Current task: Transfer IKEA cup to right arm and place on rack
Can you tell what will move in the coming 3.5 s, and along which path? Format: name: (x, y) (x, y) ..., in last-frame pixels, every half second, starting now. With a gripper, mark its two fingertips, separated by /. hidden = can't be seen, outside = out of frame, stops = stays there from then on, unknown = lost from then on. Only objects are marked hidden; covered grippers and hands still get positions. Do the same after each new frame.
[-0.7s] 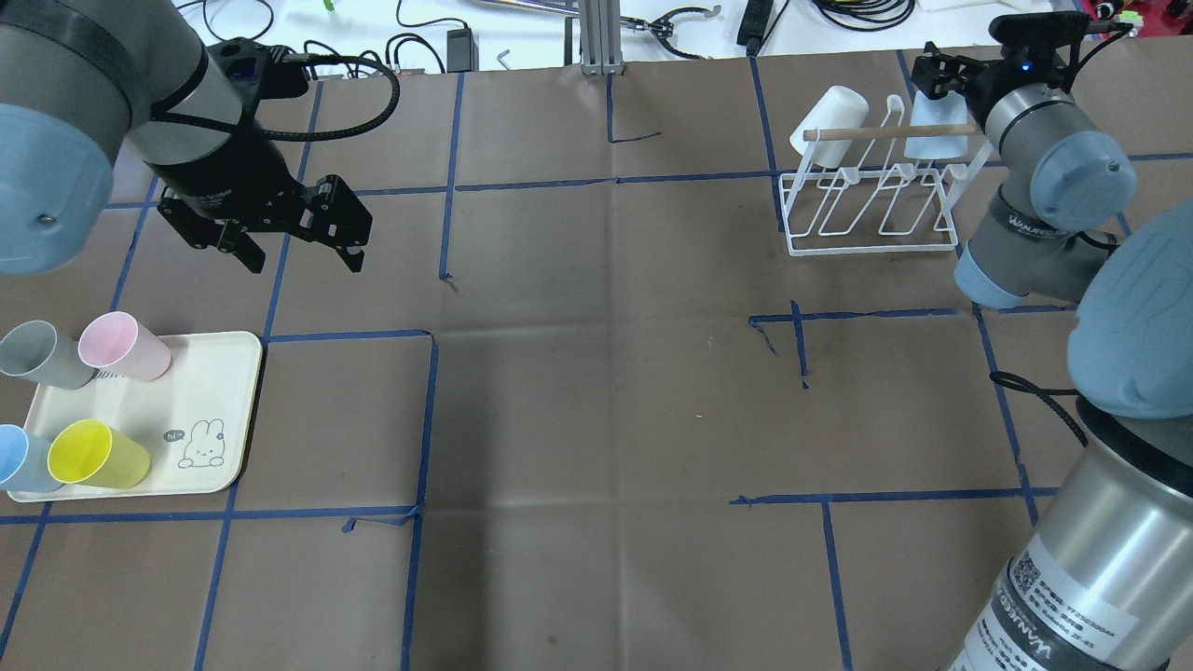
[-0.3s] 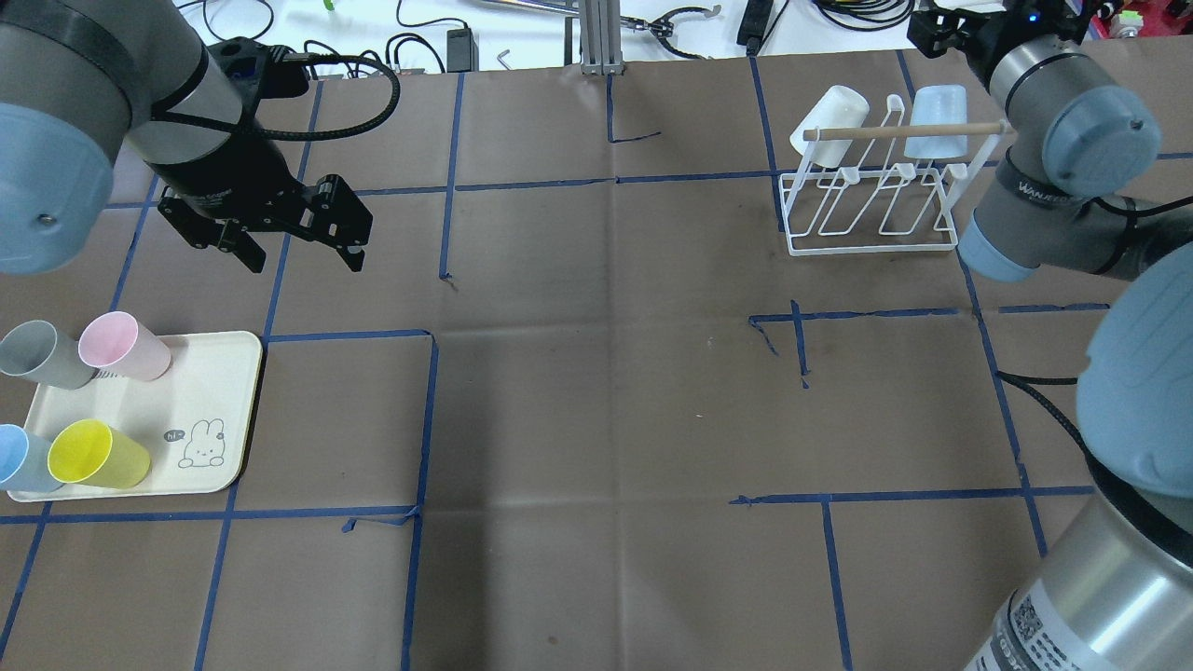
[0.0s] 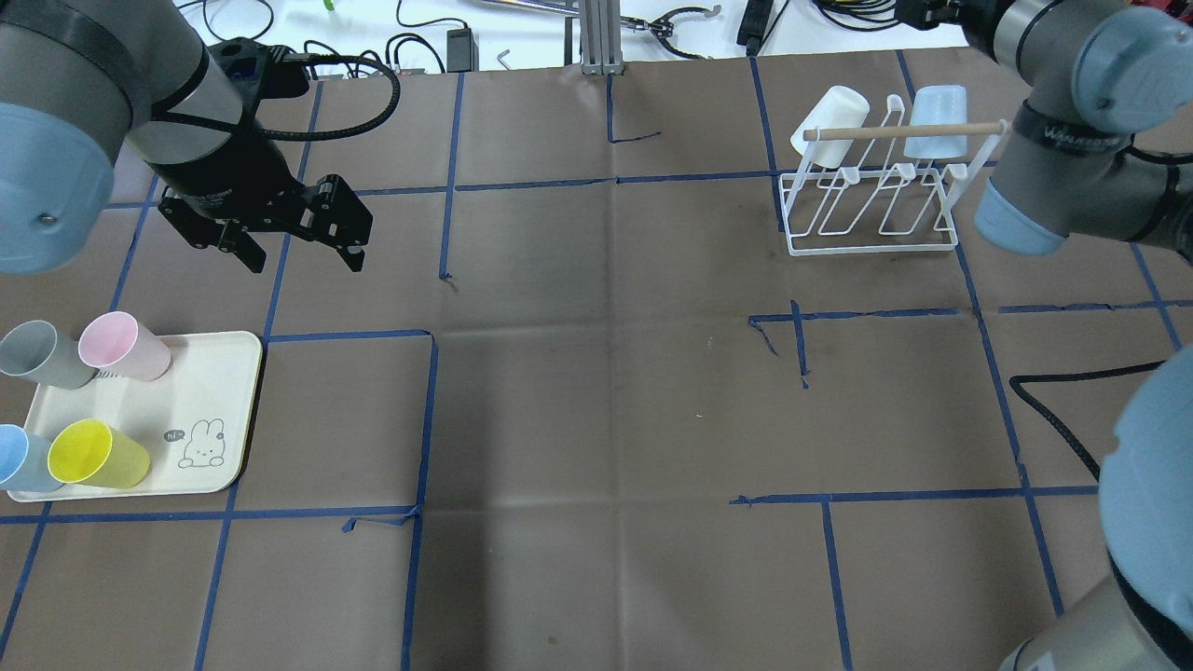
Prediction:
robot's right gripper: outside (857, 12)/(935, 11) (835, 78)/(924, 78) (818, 164)/(919, 159) (820, 200)/(922, 195) stops

